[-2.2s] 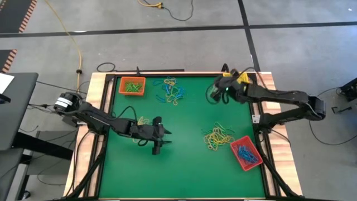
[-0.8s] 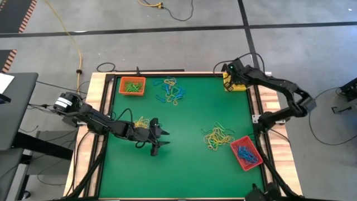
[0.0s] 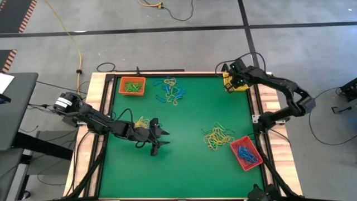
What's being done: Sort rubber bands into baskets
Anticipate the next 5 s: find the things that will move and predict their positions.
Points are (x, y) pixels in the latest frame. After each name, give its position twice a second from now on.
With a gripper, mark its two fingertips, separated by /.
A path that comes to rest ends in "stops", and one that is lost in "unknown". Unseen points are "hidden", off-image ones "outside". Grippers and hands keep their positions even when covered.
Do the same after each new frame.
yellow rubber band: (176, 100) (176, 100) (176, 100) (176, 100) (176, 100) (176, 100) (176, 100) (176, 101) (175, 104) (176, 110) (180, 115)
robot's left gripper: (169, 135)/(170, 142) (169, 135)/(170, 142) (168, 125)/(169, 132) (165, 109)/(168, 115) (164, 101)/(167, 107) (166, 100)/(168, 106) (168, 98)/(170, 101) (168, 101)/(168, 101) (170, 102)/(170, 102) (172, 109)/(172, 109) (177, 114)/(177, 114)
robot's right gripper: (233, 83)/(236, 81) (233, 80)/(237, 77) (222, 87)/(226, 84) (204, 104)/(206, 100) (189, 123)/(190, 117) (187, 134)/(187, 128) (186, 136)/(186, 130) (186, 136)/(186, 130) (186, 129)/(187, 123) (183, 124)/(184, 118) (180, 122)/(182, 116)

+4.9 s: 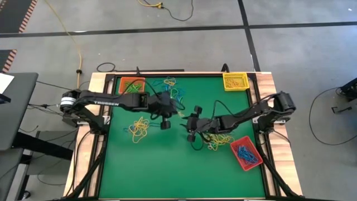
yellow rubber band: (180, 114) (181, 118) (182, 119) (182, 120) (182, 120) (187, 118) (198, 109) hidden hidden hidden hidden
robot's left gripper: (177, 113)/(177, 113) (178, 117)/(178, 117) (179, 119)/(179, 119) (179, 120)/(179, 120) (179, 121)/(179, 121) (176, 118)/(176, 123) (174, 126)/(174, 133) (174, 133)/(174, 140) (174, 137)/(173, 144) stops
robot's right gripper: (180, 124)/(182, 118) (180, 119)/(182, 114) (180, 119)/(182, 116) (180, 119)/(182, 116) (181, 118)/(181, 117) (185, 116)/(185, 116) (197, 105)/(197, 105) (218, 85)/(219, 85) (234, 77)/(234, 77) (236, 79)/(236, 79) (234, 83)/(235, 83)

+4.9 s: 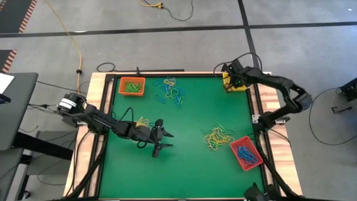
robot's left gripper: (174, 137)/(173, 145) (173, 137)/(173, 145) (173, 137)/(173, 145) (173, 137)/(173, 144) (173, 136)/(173, 144) (173, 134)/(173, 142) (157, 122)/(159, 129) (138, 115)/(143, 120) (138, 115)/(142, 120) (145, 117)/(145, 117) (153, 113)/(153, 113)
robot's right gripper: (234, 83)/(235, 83) (233, 84)/(236, 82) (227, 82)/(233, 78) (213, 95)/(217, 90) (206, 117)/(208, 111) (198, 133)/(198, 126) (187, 136)/(187, 129) (186, 136)/(187, 129) (186, 136)/(187, 129) (187, 136)/(187, 129) (182, 134)/(183, 127)

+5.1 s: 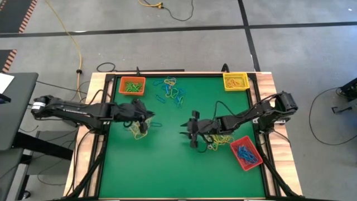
yellow rubber band: (150, 120) (158, 122) (166, 124) (167, 125) (168, 126) (177, 119) (192, 108) (204, 99) hidden hidden hidden
robot's left gripper: (155, 114)/(155, 114) (160, 117)/(160, 117) (166, 120)/(166, 120) (169, 122)/(169, 122) (169, 121)/(169, 121) (168, 122)/(168, 122) (164, 119)/(165, 125) (169, 130)/(170, 137) (176, 138)/(176, 145) stops
robot's right gripper: (180, 133)/(181, 126) (175, 126)/(176, 120) (171, 127)/(171, 120) (168, 132)/(169, 126) (168, 131)/(168, 128) (170, 130)/(170, 130) (183, 118)/(183, 117) (208, 89)/(208, 89) (227, 72)/(227, 72) (231, 74)/(232, 74) (232, 82)/(233, 81)

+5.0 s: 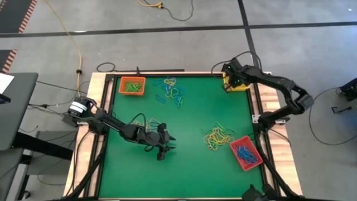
yellow rubber band: hidden hidden hidden hidden hidden hidden (142, 131) (142, 131) (143, 130) (157, 124) (164, 125)
blue rubber band: (156, 124) (156, 124) (156, 124) (156, 124) (156, 124) (156, 124) (156, 124) (156, 124) (156, 125) (157, 126) (167, 127)
robot's left gripper: (175, 140)/(175, 147) (175, 140)/(175, 147) (175, 139)/(175, 146) (167, 127)/(168, 134) (145, 119)/(148, 125) (140, 121)/(144, 126) (142, 122)/(146, 126) (148, 123)/(148, 124) (149, 123)/(149, 123) (158, 120)/(158, 120) (164, 118)/(164, 118)
robot's right gripper: (232, 82)/(233, 81) (231, 82)/(237, 78) (223, 85)/(229, 81) (205, 105)/(209, 98) (193, 125)/(194, 117) (188, 131)/(188, 122) stops

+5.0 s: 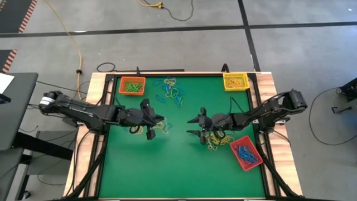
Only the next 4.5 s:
yellow rubber band: (164, 125) (164, 122) (169, 125) (173, 129) (174, 129) (178, 126) (185, 121) (199, 108) (215, 93) (231, 78)
robot's left gripper: (164, 118)/(164, 118) (166, 118)/(166, 118) (171, 121)/(171, 121) (174, 125)/(174, 125) (174, 125)/(174, 125) (171, 123)/(171, 123) (166, 119)/(167, 125) (165, 126)/(166, 133) (162, 129)/(163, 136) (162, 129)/(163, 136)
robot's right gripper: (187, 131)/(187, 122) (185, 131)/(185, 122) (179, 134)/(178, 124) (170, 137)/(170, 128) (171, 134)/(171, 132) (172, 133)/(172, 133) (184, 123)/(184, 123) (205, 99)/(205, 99) (227, 76)/(227, 75) (233, 77)/(233, 76)

